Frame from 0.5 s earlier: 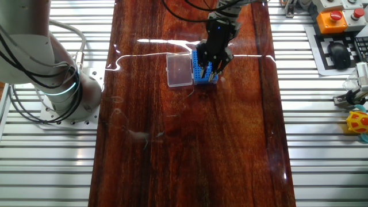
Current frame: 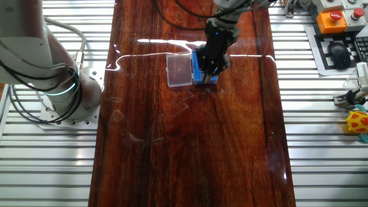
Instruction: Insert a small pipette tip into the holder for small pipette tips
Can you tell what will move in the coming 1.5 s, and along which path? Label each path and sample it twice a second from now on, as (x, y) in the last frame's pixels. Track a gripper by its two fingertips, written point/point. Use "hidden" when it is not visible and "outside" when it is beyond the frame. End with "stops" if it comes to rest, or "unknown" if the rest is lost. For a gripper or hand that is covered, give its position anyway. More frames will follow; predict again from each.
gripper: (203, 82)/(206, 84) (205, 83)/(205, 83) (205, 84)/(205, 84) (203, 95)/(203, 95)

